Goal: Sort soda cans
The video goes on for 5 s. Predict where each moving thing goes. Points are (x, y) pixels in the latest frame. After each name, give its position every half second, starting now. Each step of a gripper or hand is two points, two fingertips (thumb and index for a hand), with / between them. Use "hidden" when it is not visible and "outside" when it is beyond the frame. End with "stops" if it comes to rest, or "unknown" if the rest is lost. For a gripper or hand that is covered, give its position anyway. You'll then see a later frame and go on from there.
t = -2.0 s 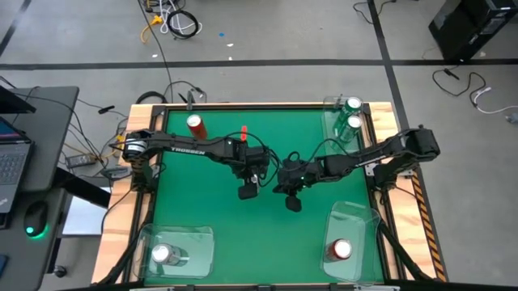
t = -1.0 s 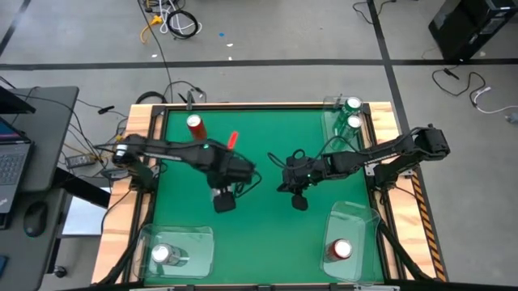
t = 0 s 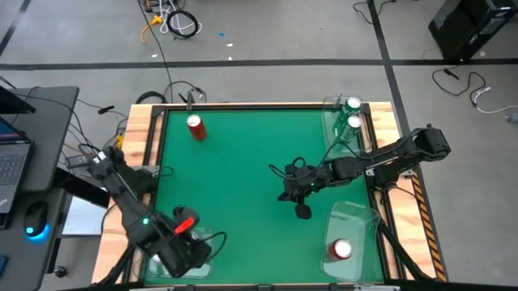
robot's left gripper: (185, 237)/(200, 248) (182, 244)/(198, 252) (186, 244)/(201, 252) (187, 247)/(203, 257) (185, 250)/(202, 263) (181, 237)/(199, 251) (188, 206)/(204, 220) (198, 168)/(201, 172) (198, 137)/(198, 137) (194, 118)/(196, 121) (191, 113)/(199, 122)
robot's right gripper: (278, 200)/(278, 200) (278, 200)/(278, 200) (278, 200)/(278, 200) (278, 200)/(278, 200) (278, 200)/(278, 200) (278, 200)/(278, 200) (279, 200)/(279, 200) (278, 197)/(278, 197) (276, 189)/(276, 189) stops

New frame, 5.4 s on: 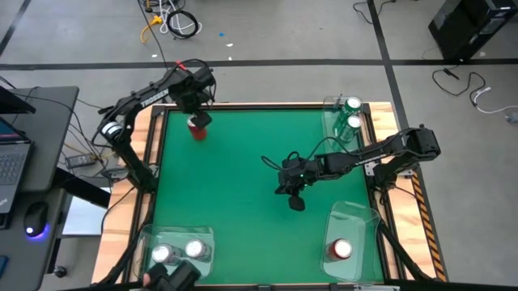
human hand: (154, 289)/(146, 275) (153, 288)/(145, 275) (153, 289)/(147, 275) (154, 287)/(147, 273) (151, 286)/(143, 272) (151, 286)/(144, 272) (152, 286)/(145, 272) (153, 285)/(146, 270) (155, 284)/(149, 269) (157, 283)/(152, 269) (159, 281)/(155, 267)

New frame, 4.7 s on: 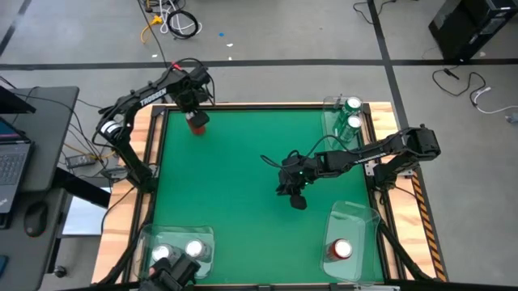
red soda can: (195, 123) (195, 123) (197, 121) (205, 118) (217, 130) stops
red soda can: (338, 250) (338, 250) (338, 250) (338, 250) (337, 248) (333, 238) (329, 229) (317, 211) (307, 192) (304, 187) (304, 187)
clear plastic bin: (350, 242) (350, 242) (350, 242) (350, 242) (349, 240) (343, 230) (337, 220) (325, 200) (312, 182) (308, 176) (308, 175)
human hand: (158, 284)/(152, 269) (161, 281)/(156, 266) (165, 282)/(160, 270) (171, 289)/(166, 284) outside outside outside outside outside outside outside
robot's left gripper: (190, 114)/(198, 124) (192, 117)/(202, 129) (191, 118)/(199, 128) (202, 111)/(209, 123) (211, 125)/(217, 139) (207, 127)/(213, 140) (206, 127)/(213, 140) (204, 128)/(211, 141) (205, 127)/(211, 141) (208, 126)/(215, 140) (209, 126)/(216, 139)
robot's right gripper: (277, 195)/(277, 192) (277, 195)/(276, 191) (277, 195)/(276, 191) (293, 194)/(293, 192) (335, 211)/(335, 211) (336, 213)/(336, 213) (320, 198)/(320, 198) (300, 175)/(300, 175) (290, 150)/(290, 150) (295, 151)/(295, 151) (336, 201)/(336, 201)

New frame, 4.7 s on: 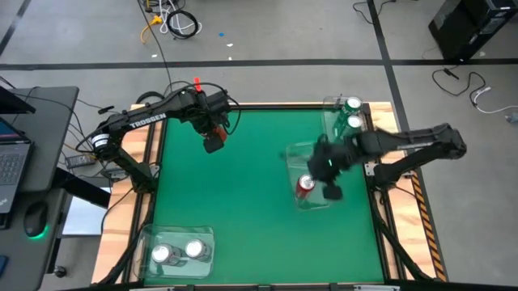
red soda can: (215, 133) (215, 133) (217, 133) (224, 131) (243, 124) (250, 122) (256, 120) (259, 120) (261, 124) (261, 127) (262, 129)
red soda can: (304, 187) (304, 187) (294, 171) (284, 158) (278, 152) (274, 151) (270, 150) (267, 150) (263, 148) stops
clear plastic bin: (308, 175) (308, 175) (297, 161) (287, 148) (281, 142) (279, 142) (276, 142) (274, 141) (271, 140) stops
robot's left gripper: (209, 126)/(215, 140) (210, 126)/(216, 140) (210, 126)/(216, 140) (217, 124)/(223, 137) (241, 116)/(246, 129) (251, 113)/(256, 126) (254, 112)/(258, 125) (252, 113)/(257, 125) (256, 116)/(261, 128) (256, 121)/(261, 133) (258, 122)/(262, 134)
robot's right gripper: (311, 180)/(311, 180) (339, 207)/(339, 207) (322, 194)/(322, 194) (306, 176)/(306, 176) (299, 170)/(299, 170) (311, 161)/(311, 161) (305, 161)/(305, 161) (298, 163)/(298, 163) (294, 162)/(294, 161) (292, 153)/(292, 153) (291, 153)/(291, 153)

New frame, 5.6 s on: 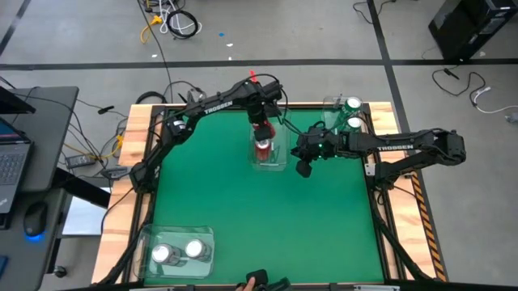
red soda can: (264, 131) (264, 132) (264, 133) (264, 134) (264, 138) (263, 139) (258, 136) (256, 135) stops
red soda can: (262, 150) (262, 150) (262, 151) (262, 151) (262, 153) (262, 154) (256, 152) (253, 152) stops
robot's left gripper: (260, 122)/(264, 136) (259, 123)/(263, 136) (259, 123)/(262, 137) (259, 125)/(263, 139) (261, 128)/(265, 142) (260, 132)/(263, 146) (255, 130)/(256, 144) (254, 128)/(254, 141) stops
robot's right gripper: (291, 153)/(292, 151) (285, 144)/(286, 141) (271, 137)/(271, 137) (271, 131)/(271, 131) (271, 133)/(271, 133) (272, 133)/(272, 133) (272, 136)/(272, 135) (268, 135)/(268, 135) (264, 136)/(264, 136) (264, 135)/(264, 135) (267, 133)/(267, 133)

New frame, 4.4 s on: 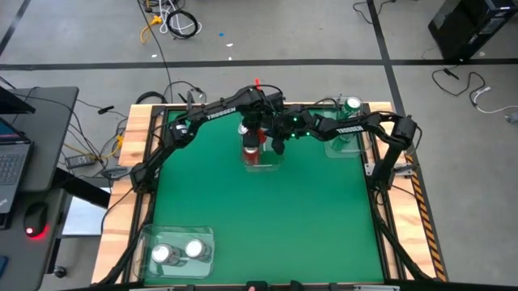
red soda can: (253, 133) (253, 135) (251, 133) (253, 136) (258, 139) stops
robot's left gripper: (252, 126)/(252, 140) (253, 127)/(253, 140) (248, 123)/(246, 137) (253, 127)/(250, 143) (253, 129)/(250, 146) (253, 126)/(251, 142) (252, 112)/(252, 122) (247, 126)/(247, 126) (248, 153)/(248, 153) (243, 192)/(243, 192) (227, 237)/(227, 237)
robot's right gripper: (264, 135)/(264, 135) (264, 133)/(264, 133) (284, 127)/(284, 127) (286, 133)/(287, 133) (284, 136)/(285, 134) (284, 135)/(284, 133) (284, 135)/(285, 132) (285, 144)/(285, 144) (282, 168)/(282, 168) (280, 186)/(280, 186) (281, 197)/(281, 197)

